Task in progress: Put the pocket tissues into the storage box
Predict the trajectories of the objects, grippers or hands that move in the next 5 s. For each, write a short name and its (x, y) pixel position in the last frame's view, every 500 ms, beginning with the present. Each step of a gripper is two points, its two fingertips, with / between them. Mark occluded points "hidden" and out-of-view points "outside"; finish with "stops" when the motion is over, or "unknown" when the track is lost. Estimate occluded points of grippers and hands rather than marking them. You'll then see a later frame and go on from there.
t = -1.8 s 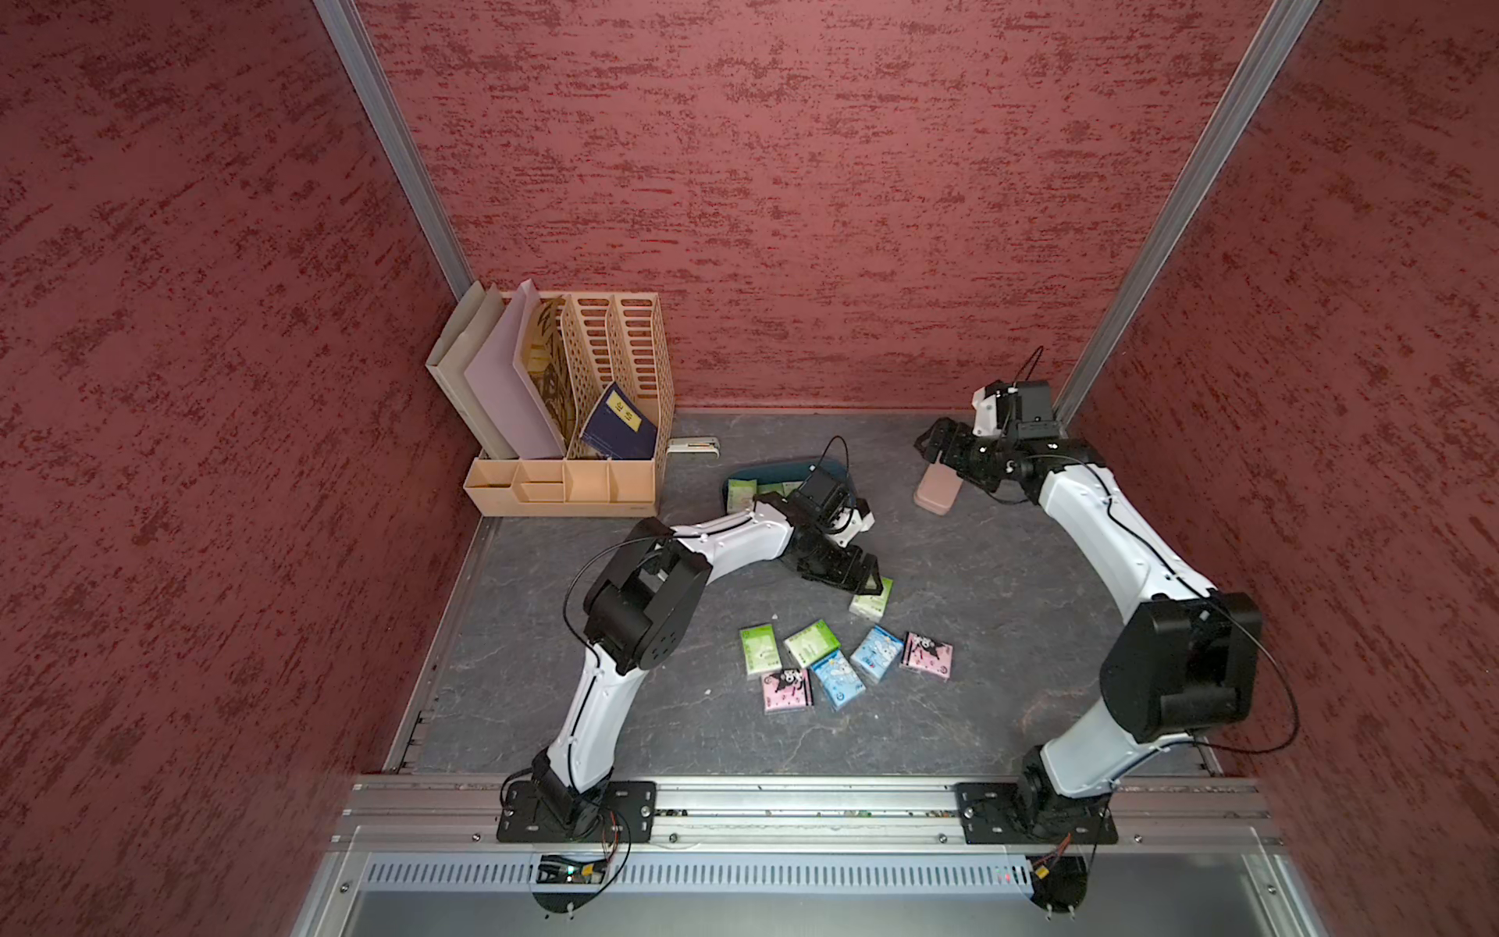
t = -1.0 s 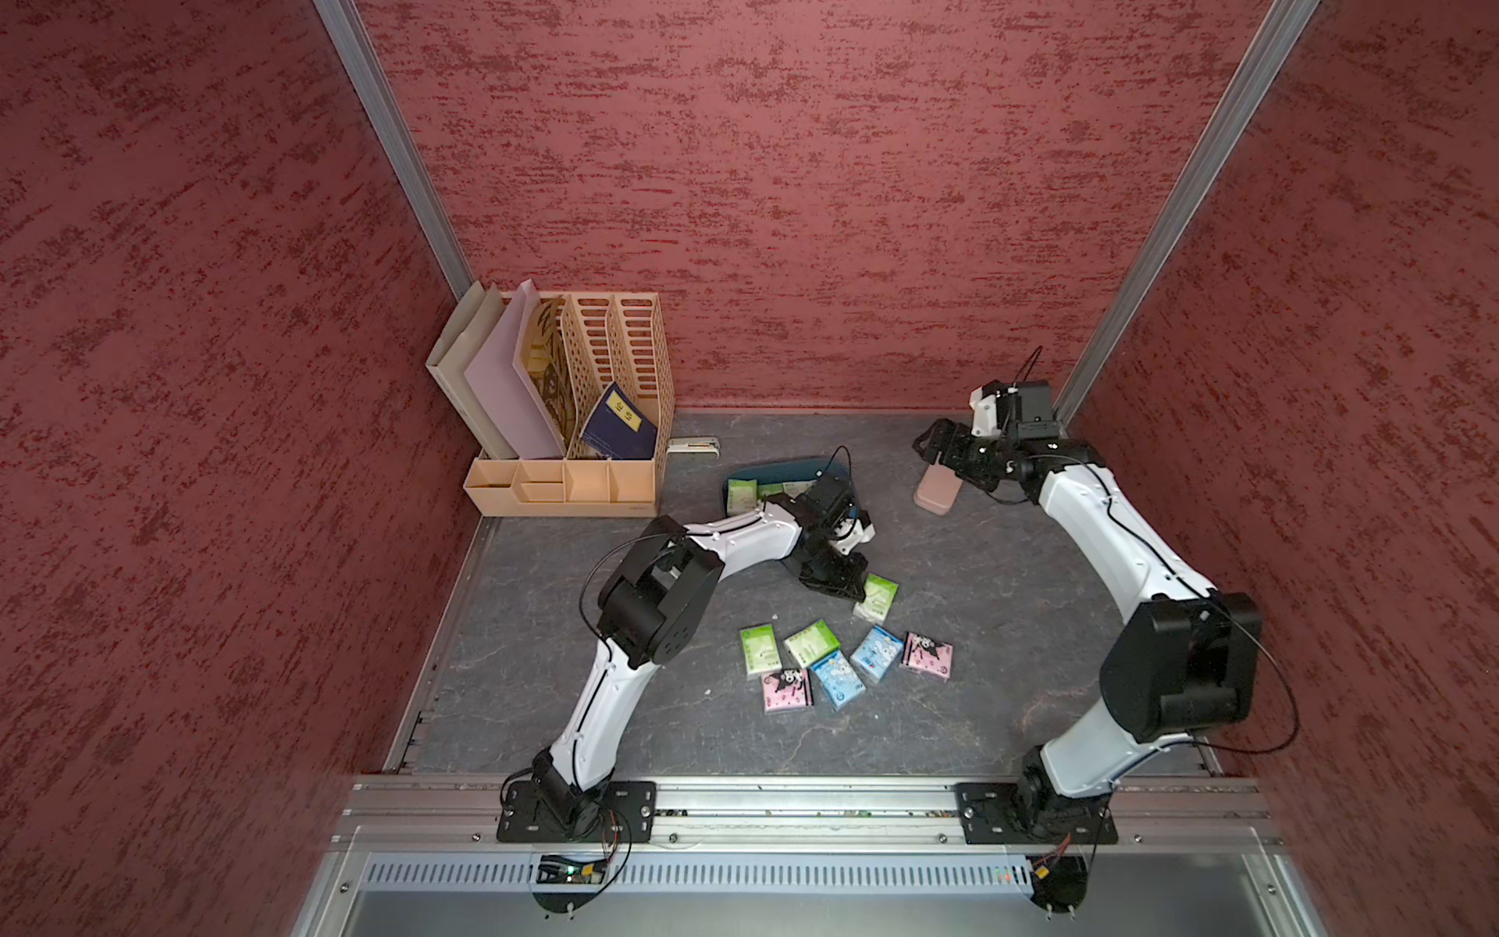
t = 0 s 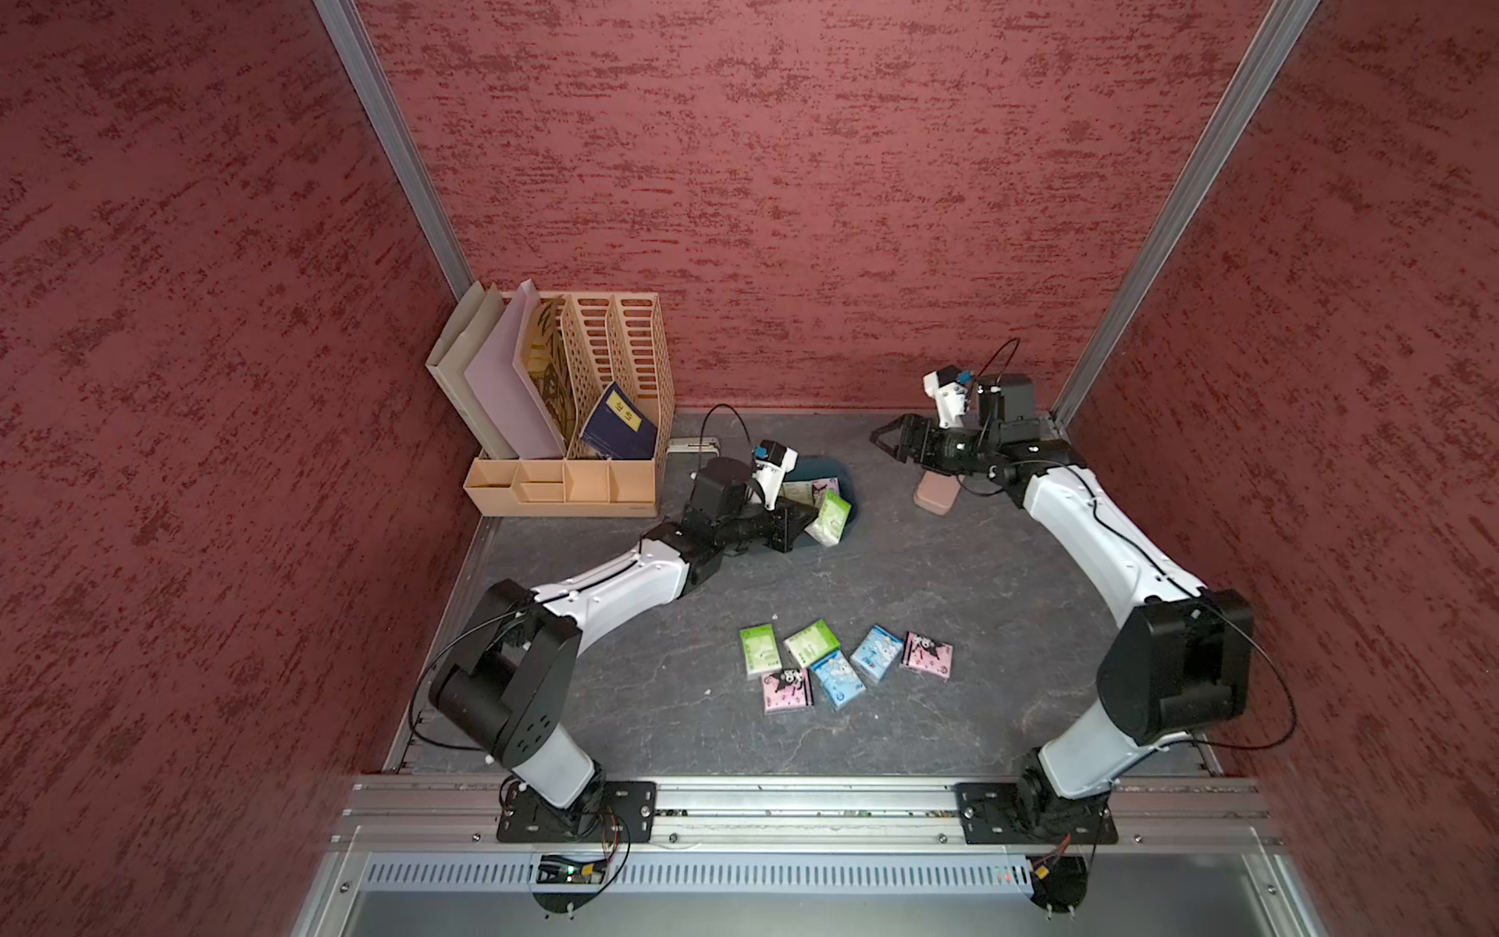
green pocket tissue pack: (829, 520) (773, 621) (773, 622) (776, 622) (785, 621) (778, 557) (777, 535) (776, 533) (773, 526) (771, 508) (773, 490)
robot's left gripper: (816, 512)/(816, 512) (760, 492)/(781, 497) (741, 566)/(776, 570) (753, 612)/(778, 614) (768, 605)/(768, 605) (761, 521)/(762, 521) (761, 513)/(761, 513) (762, 514)/(763, 514) (729, 495)/(771, 517) (692, 490)/(739, 499) (684, 491)/(733, 498)
robot's right gripper: (869, 438)/(898, 448) (809, 466)/(834, 470) (820, 461)/(848, 464) (822, 464)/(850, 467) (825, 469)/(853, 471) (820, 472)/(843, 472) (785, 517)/(800, 507) (774, 534)/(789, 524) (774, 521)/(776, 520) (777, 503)/(781, 504) (779, 483)/(783, 484)

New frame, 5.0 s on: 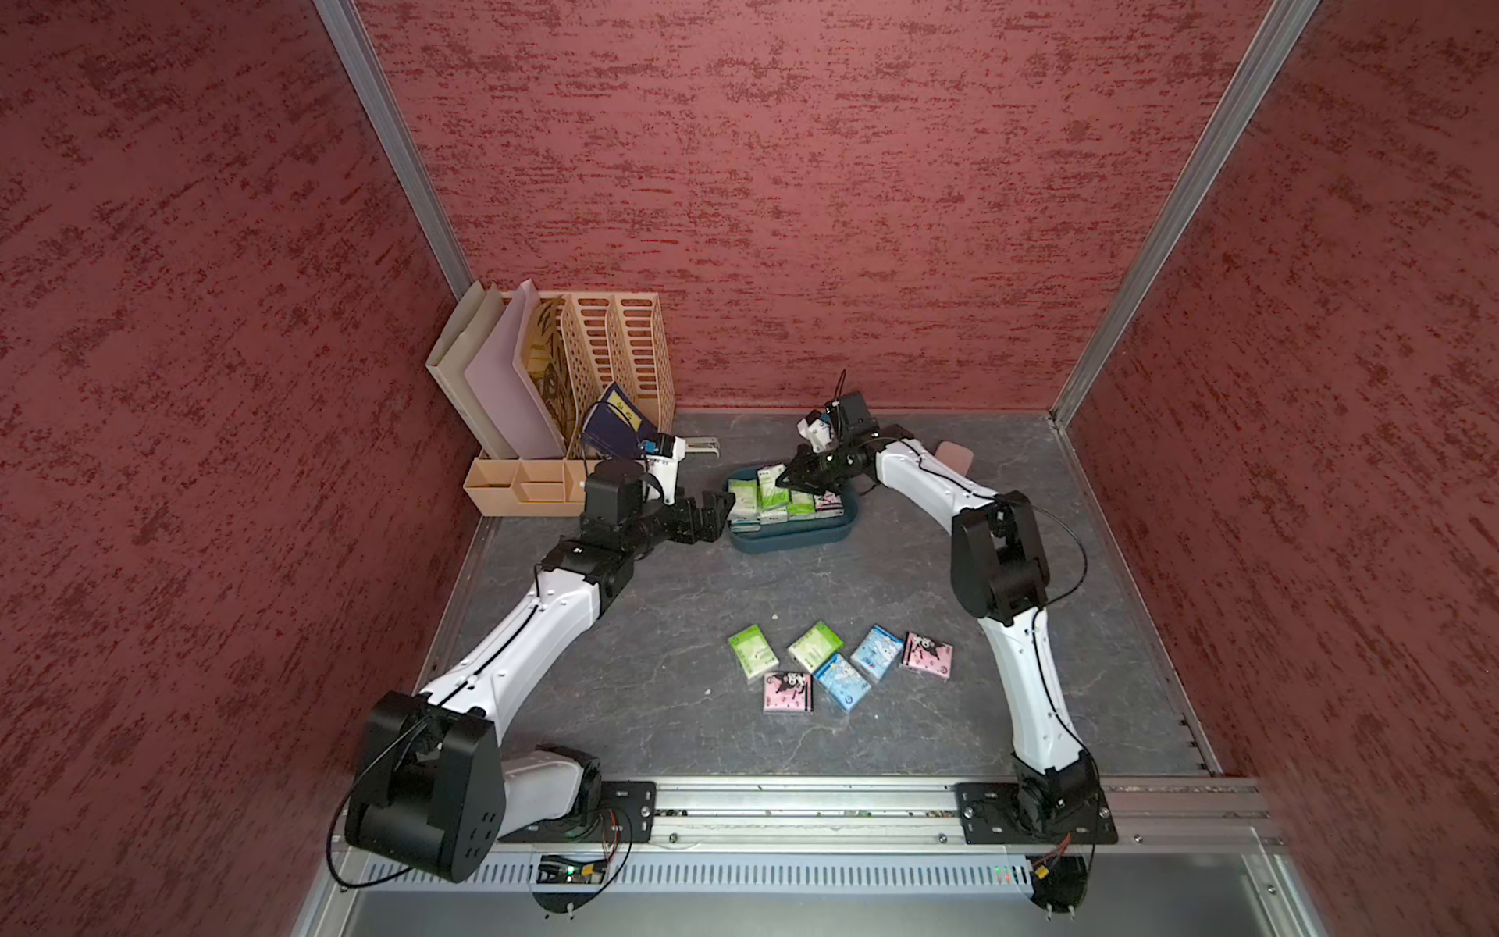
robot's right gripper: (779, 483)/(783, 485) (772, 484)/(779, 487) (766, 485)/(784, 492) (780, 471)/(795, 475) (792, 479)/(793, 479) (792, 490)/(792, 490) (782, 487)/(783, 487) (780, 486)/(794, 487) (764, 516)/(764, 516) (753, 529)/(753, 529) (744, 522)/(745, 522)

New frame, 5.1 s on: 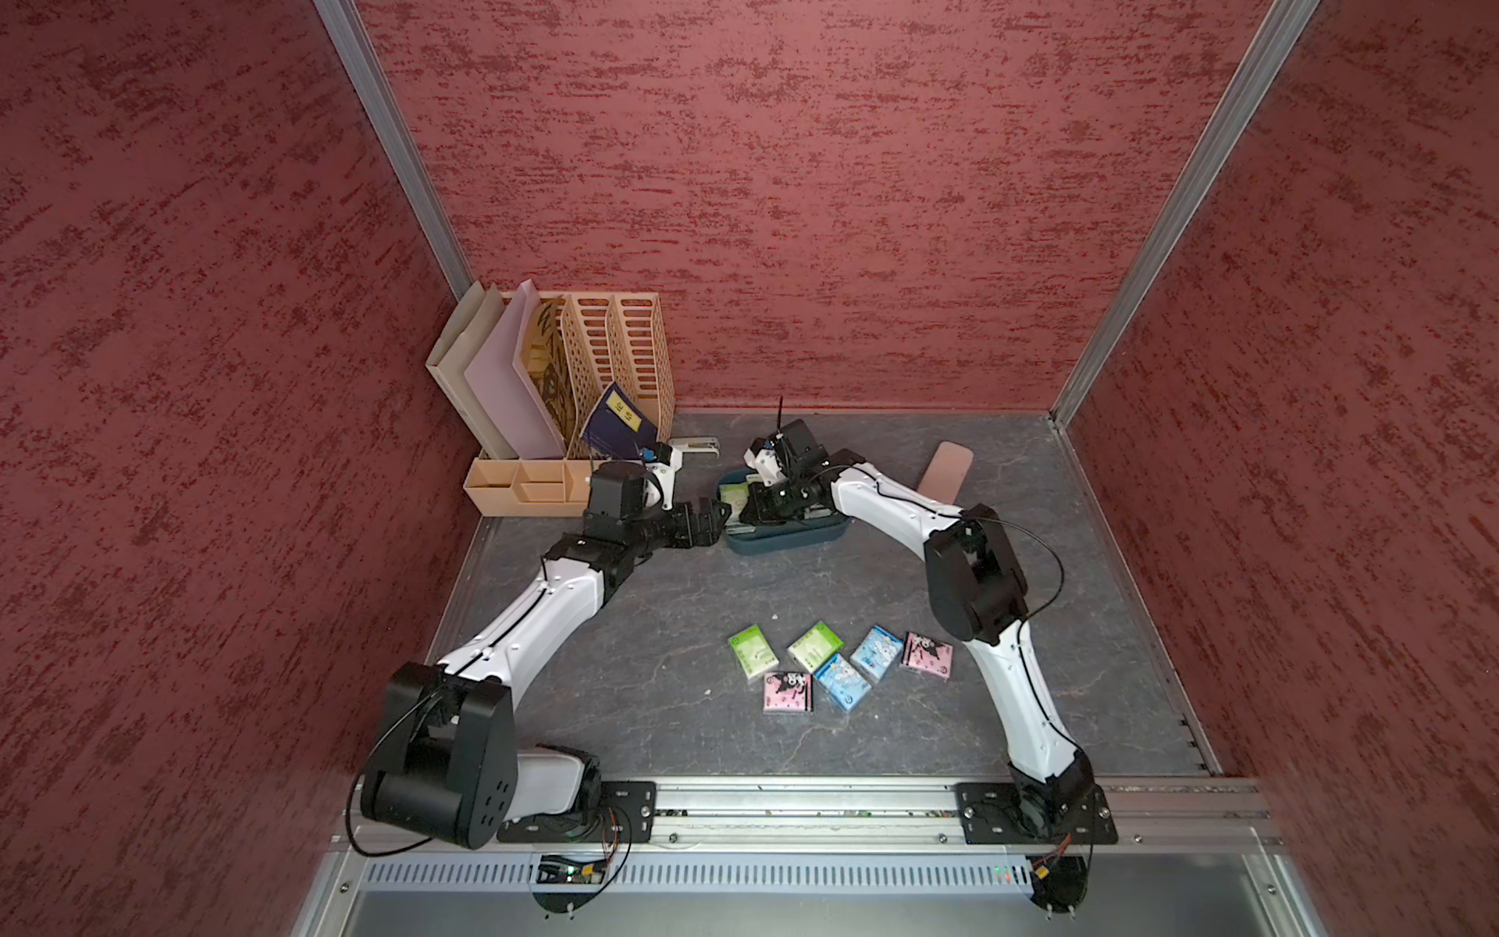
green pocket tissue pack: (815, 647) (815, 647) (815, 647) (815, 647) (815, 647) (816, 649) (818, 637) (801, 568) (788, 515) (779, 483) (786, 481)
robot's left gripper: (683, 509)/(729, 510) (683, 510)/(729, 511) (719, 514)/(761, 526) (772, 585)/(808, 609) (788, 617)/(820, 639) (802, 634)/(822, 647) (812, 644)/(813, 645) (788, 541)/(790, 542) (775, 483)/(777, 483) (769, 487)/(770, 487) (732, 485)/(777, 487)
robot's right gripper: (742, 519)/(743, 519) (737, 516)/(747, 516) (819, 428)/(838, 430) (863, 444)/(882, 449) (863, 449)/(881, 455) (865, 453)/(883, 459) (870, 454)/(889, 460) (869, 457)/(888, 464) (803, 468)/(819, 468) (782, 479)/(791, 479) (785, 458)/(789, 458)

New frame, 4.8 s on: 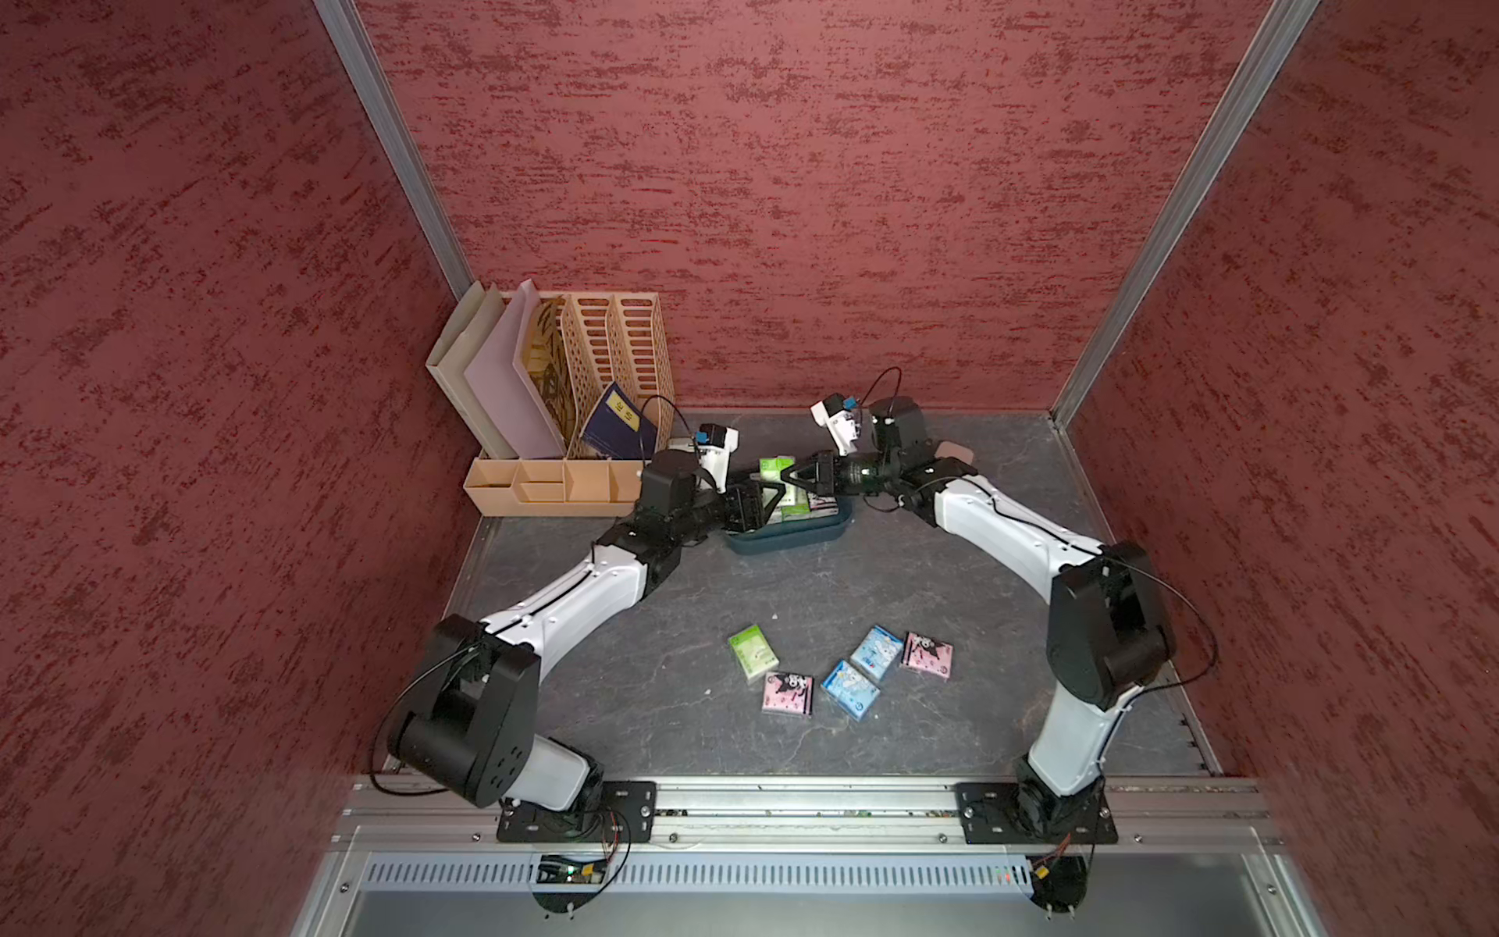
robot's left gripper: (752, 485)/(783, 489) (700, 482)/(746, 480) (687, 493)/(734, 488) (690, 498)/(736, 493) (689, 500)/(735, 495) (691, 500)/(737, 495) (692, 501)/(737, 496) (693, 503)/(738, 497) (692, 518)/(738, 511) (710, 551)/(753, 558) (728, 619)/(759, 630)
robot's right gripper: (782, 476)/(785, 476) (808, 461)/(812, 462) (804, 473)/(808, 474) (796, 475)/(805, 478) (791, 474)/(811, 481) (813, 467)/(815, 468) (824, 471)/(824, 471) (810, 482)/(810, 482) (802, 482)/(816, 484) (816, 452)/(835, 454) (843, 482)/(861, 486)

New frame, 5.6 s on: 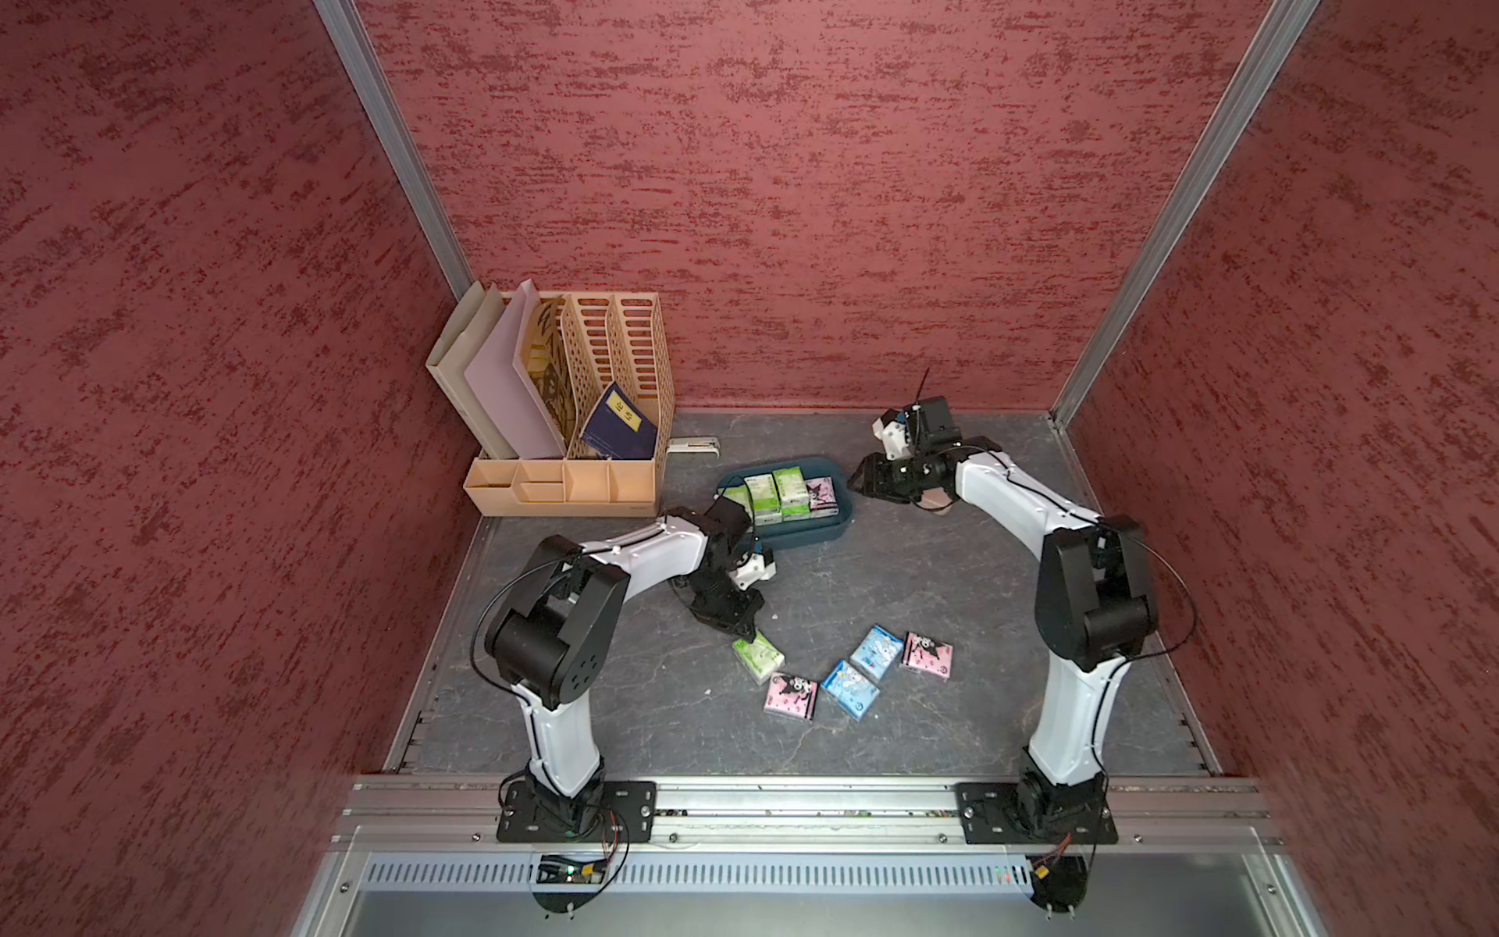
green pocket tissue pack: (759, 656) (764, 576) (766, 541) (764, 542) (759, 546) (779, 519) (814, 485) stops
robot's left gripper: (750, 640)/(750, 640) (746, 575)/(747, 576) (754, 517)/(755, 518) (749, 519)/(750, 520) (740, 525)/(741, 525) (700, 493)/(752, 519) (681, 491)/(735, 508) stops
robot's right gripper: (849, 485)/(867, 489) (837, 478)/(855, 481) (776, 511)/(791, 504) (762, 526)/(775, 517) (758, 529)/(758, 529) (768, 511)/(768, 511) (842, 471)/(842, 471) (833, 463)/(833, 463) (823, 464)/(838, 470) (841, 460)/(841, 460) (832, 498)/(832, 498)

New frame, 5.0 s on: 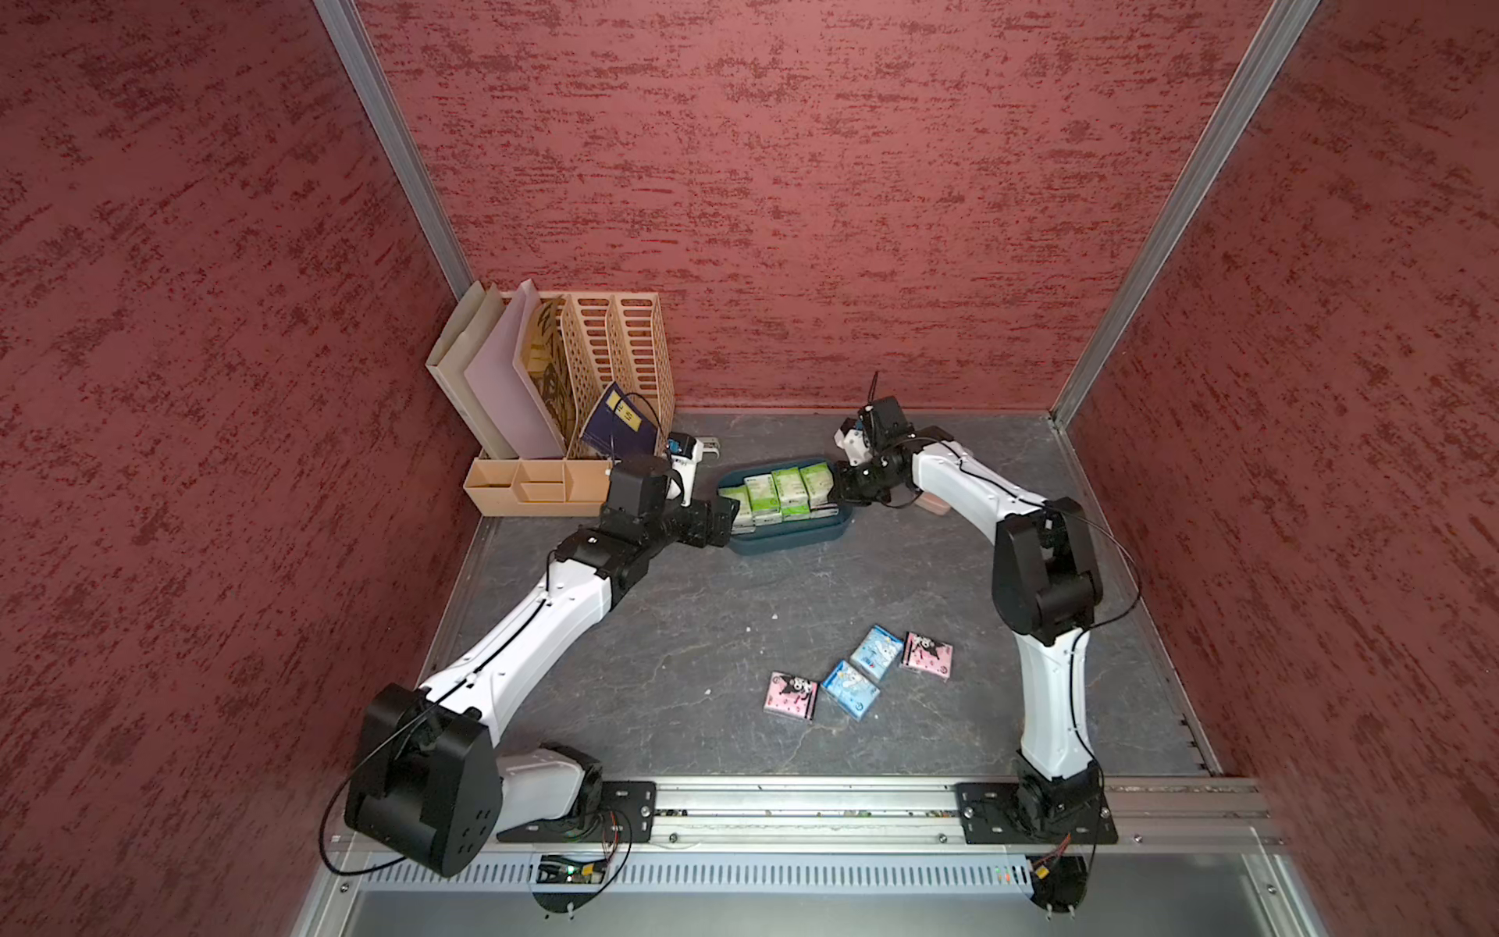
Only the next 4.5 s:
robot's left gripper: (684, 493)/(737, 505) (680, 493)/(733, 504) (677, 493)/(730, 502) (678, 493)/(731, 503) (675, 493)/(728, 502) (673, 492)/(726, 500) (665, 493)/(718, 496) stops
robot's right gripper: (832, 498)/(832, 498) (826, 491)/(827, 491) (830, 494)/(830, 494) (833, 500)/(833, 500) (830, 499)/(830, 499) (824, 500)/(836, 500) (844, 458)/(858, 459) (846, 477)/(858, 477) (850, 489)/(852, 488) (842, 500)/(844, 499)

